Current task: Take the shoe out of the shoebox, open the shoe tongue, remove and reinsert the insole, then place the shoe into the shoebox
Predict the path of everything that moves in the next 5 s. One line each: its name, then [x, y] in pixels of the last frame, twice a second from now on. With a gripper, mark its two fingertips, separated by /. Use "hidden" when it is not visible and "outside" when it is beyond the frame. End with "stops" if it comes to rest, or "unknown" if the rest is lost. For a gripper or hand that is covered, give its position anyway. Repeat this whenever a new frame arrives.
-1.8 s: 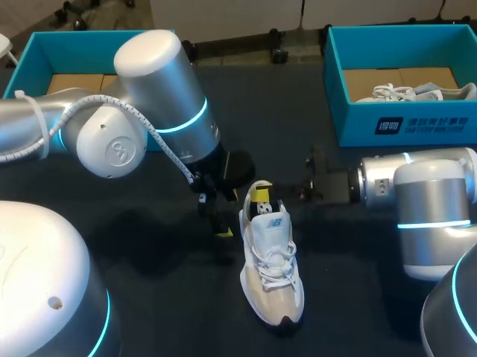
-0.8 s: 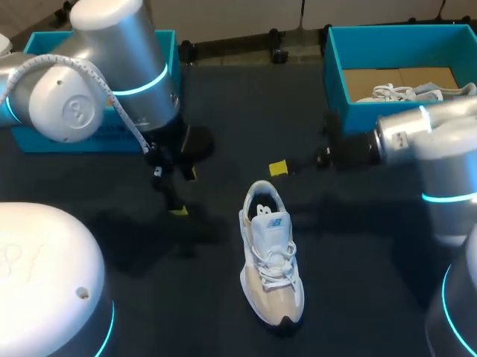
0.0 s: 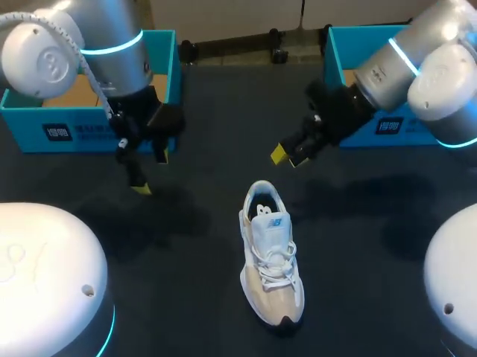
robot's left gripper: [161, 163]/[146, 191] [149, 146]/[129, 173] [140, 137]/[117, 164] [140, 137]/[117, 164] [121, 122]/[90, 147] [114, 120]/[83, 144] [100, 117]/[69, 140] [94, 115]/[63, 138] stops
robot's right gripper: [274, 162]/[291, 164] [283, 169]/[290, 169] [276, 174]/[276, 174] [261, 179]/[261, 179] [255, 186]/[255, 186] [251, 191]/[251, 191] [251, 202]/[251, 202] [258, 200]/[258, 200] [269, 205]/[269, 205] [268, 211]/[268, 211] [275, 208]/[275, 208]

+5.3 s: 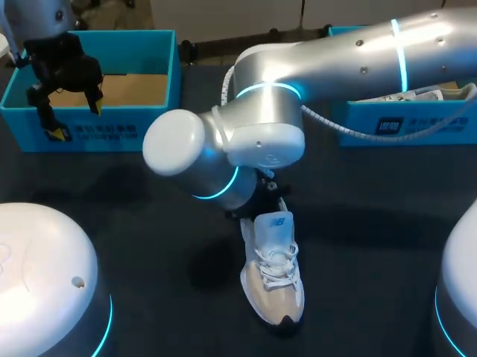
robot's right gripper: [276, 217]/[276, 217] [274, 211]/[274, 211] [270, 217]/[270, 217] [262, 208]/[262, 208] [259, 222]/[259, 222] [257, 227]/[257, 227] [267, 212]/[267, 212] [262, 223]/[280, 219] [250, 231]/[282, 227] [243, 233]/[284, 227] [246, 225]/[287, 218]

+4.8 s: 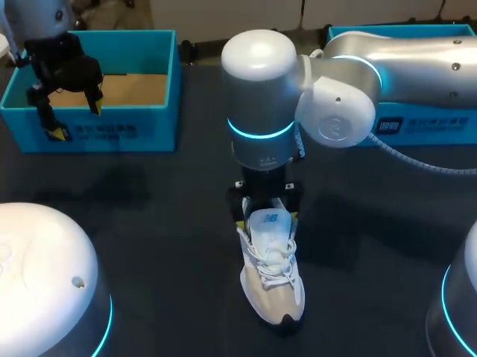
robot's right gripper: [246, 226]/[286, 219] [247, 230]/[289, 223] [248, 238]/[292, 234] [256, 240]/[280, 237] [265, 233]/[272, 232] [264, 230]/[272, 228] [259, 226]/[272, 223] [250, 208]/[273, 189] [257, 211]/[273, 180] [247, 205]/[254, 168] [252, 198]/[255, 163]

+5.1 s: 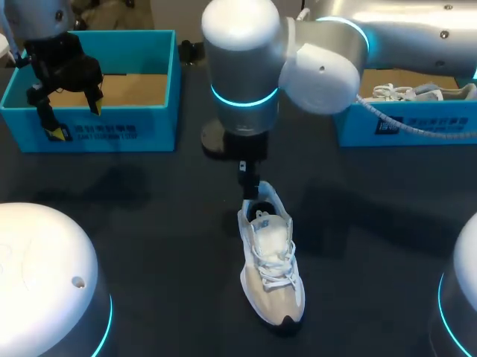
white and beige sneaker: [271, 257] [271, 257] [271, 255] [271, 252] [275, 243] [295, 207] [312, 184] [340, 148] [367, 108] [382, 87] [404, 67]
robot's left gripper: [94, 115]/[63, 137] [94, 115]/[63, 137] [94, 115]/[63, 137] [94, 115]/[63, 137] [94, 115]/[63, 138] [94, 115]/[63, 137] [94, 115]/[63, 137] [71, 103]/[50, 128] [36, 90]/[32, 110] [27, 90]/[44, 102] [0, 85]/[30, 94]
robot's right gripper: [253, 199]/[255, 164] [258, 208]/[258, 174] [261, 211]/[260, 179] [264, 208]/[262, 184] [262, 195]/[261, 191] [281, 151]/[281, 146] [298, 116]/[298, 111] [317, 94]/[316, 89] [355, 54]/[354, 49] [360, 47]/[360, 42] [406, 16]/[406, 12]

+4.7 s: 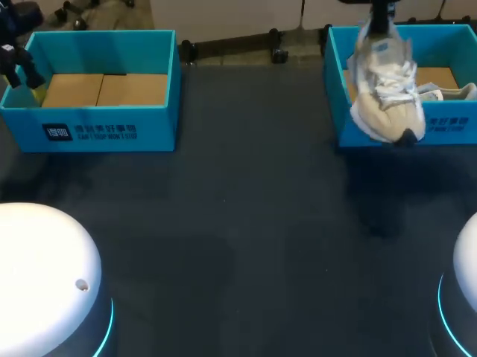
white and beige sneaker: [386, 82] [416, 57] [445, 31] [451, 26] [457, 22] [458, 18] [439, 17] [426, 16] [420, 8] [415, 16] [413, 28]
robot's left gripper: [17, 87]/[41, 98] outside/[21, 92] outside/[17, 89] outside/[15, 81] outside/[35, 73] stops
robot's right gripper: [379, 35]/[379, 31] [413, 7]/[413, 3] outside outside outside outside outside outside outside outside [473, 29]/outside

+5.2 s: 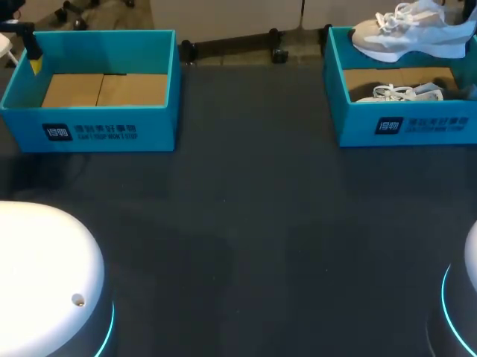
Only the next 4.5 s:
white and beige sneaker: [412, 31] [406, 39] [408, 41] [405, 48] [405, 56] [403, 64] [401, 70] [399, 72] stops
robot's right gripper: [473, 29]/outside [464, 38]/[469, 37] [464, 42]/[469, 41] [464, 48]/[469, 47] [461, 56]/[466, 56] [459, 66]/[464, 65] [452, 72]/[456, 71] [449, 78]/[454, 77] [444, 76]/[462, 76] [435, 56]/[470, 58]

